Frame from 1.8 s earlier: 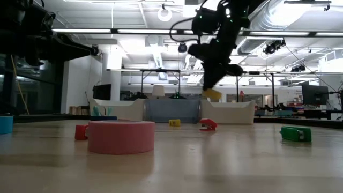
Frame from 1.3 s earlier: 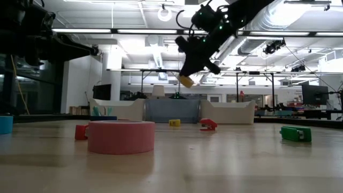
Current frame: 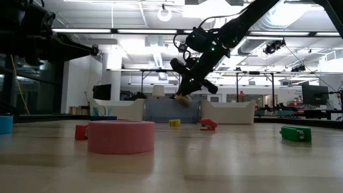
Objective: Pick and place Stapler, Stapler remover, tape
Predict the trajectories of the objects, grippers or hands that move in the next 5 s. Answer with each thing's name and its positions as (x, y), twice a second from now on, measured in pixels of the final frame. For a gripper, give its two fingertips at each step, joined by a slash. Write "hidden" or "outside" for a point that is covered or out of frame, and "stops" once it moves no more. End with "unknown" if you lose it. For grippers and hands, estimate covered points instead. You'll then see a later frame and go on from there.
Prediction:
yellow tape roll: (183, 101) (182, 111) (180, 117) stops
robot's right gripper: (178, 95)/(180, 96) (179, 95)/(181, 97) (181, 98)/(183, 99) (181, 90)/(185, 93) (185, 88)/(192, 93) (210, 94)/(216, 99) (282, 96)/(287, 96) (317, 94)/(312, 92) outside outside outside

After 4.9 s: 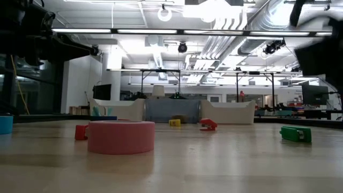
purple tape roll: hidden hidden hidden (288, 96) (229, 76) (180, 60) (173, 69) (170, 87) (177, 104) (178, 108) (177, 111)
green stapler: (296, 134) (296, 134) (296, 134) (285, 133) stops
robot's right gripper: outside outside outside (281, 100)/(281, 100) (195, 66)/(195, 66) (186, 61)/(186, 61) (176, 69)/(177, 69) (173, 88)/(174, 88) (180, 106)/(181, 106) (183, 107)/(183, 107) (181, 107)/(184, 107)

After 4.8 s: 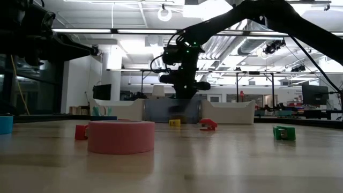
robot's left gripper: (93, 53)/(89, 55) (93, 53)/(89, 55) (93, 53)/(89, 55) (93, 53)/(89, 55) (93, 53)/(89, 55) (93, 53)/(89, 55) (93, 53)/(89, 55) (93, 53)/(89, 55) (93, 52)/(89, 54) (92, 45)/(86, 46) (90, 50)/(83, 51)
robot's right gripper: (181, 107)/(183, 107) (182, 99)/(184, 100) (181, 82)/(187, 83) (199, 79)/(202, 79) (214, 94)/(214, 93) (216, 112)/(214, 109) (218, 126)/(212, 123) (211, 124)/(203, 121) (212, 125)/(203, 122) (209, 131)/(202, 128) (200, 126)/(198, 125)

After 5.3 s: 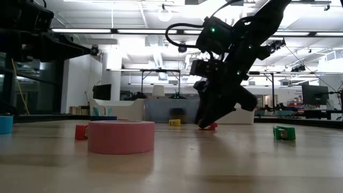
red stapler: (208, 125) (209, 125) (209, 125) (211, 125) (189, 105) (160, 57) (154, 40) stops
robot's left gripper: (90, 50)/(83, 51) (90, 52)/(83, 53) (90, 53)/(83, 54) (90, 53)/(83, 54) (93, 48)/(86, 48) (106, 41)/(101, 43) (137, 27)/(133, 28) (154, 33)/(151, 33) stops
robot's right gripper: (200, 127)/(197, 124) (211, 126)/(203, 120) (216, 131)/(207, 127) (217, 132)/(214, 131) (190, 113)/(189, 112) (152, 54)/(153, 55) (150, 41)/(151, 42) stops

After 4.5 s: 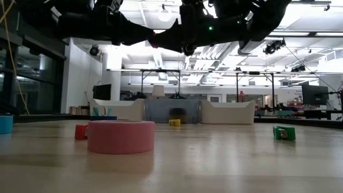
red stapler: (154, 40) (154, 40) (155, 42) (155, 43) (152, 60) (132, 84) (116, 96) (111, 105) hidden hidden hidden
robot's left gripper: (154, 34)/(152, 32) (154, 35)/(152, 33) (155, 39)/(154, 38) (156, 36)/(155, 36) (153, 52)/(153, 53) (132, 81)/(134, 81) (117, 92)/(118, 92) (112, 101)/(114, 102) (115, 101)/(119, 104) (122, 86)/(117, 90) (116, 90)/(108, 96)
robot's right gripper: (150, 40)/(151, 41) (150, 40)/(151, 41) (150, 43)/(151, 44) (151, 45)/(153, 48) (168, 84)/(172, 85) (174, 94)/(178, 94) (174, 94)/(178, 94) (174, 94)/(178, 94) (172, 94)/(176, 95) (173, 94)/(177, 95) (174, 96)/(178, 97)

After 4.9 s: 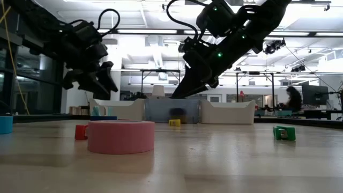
robot's left gripper: (117, 90)/(109, 94) (109, 86)/(98, 90) (110, 92)/(98, 94) (112, 92)/(107, 90) (102, 106)/(102, 100) (98, 107)/(101, 101) (98, 111)/(101, 106) (101, 112)/(104, 106) (98, 113)/(101, 106) (99, 110)/(100, 107) (100, 109)/(100, 109)

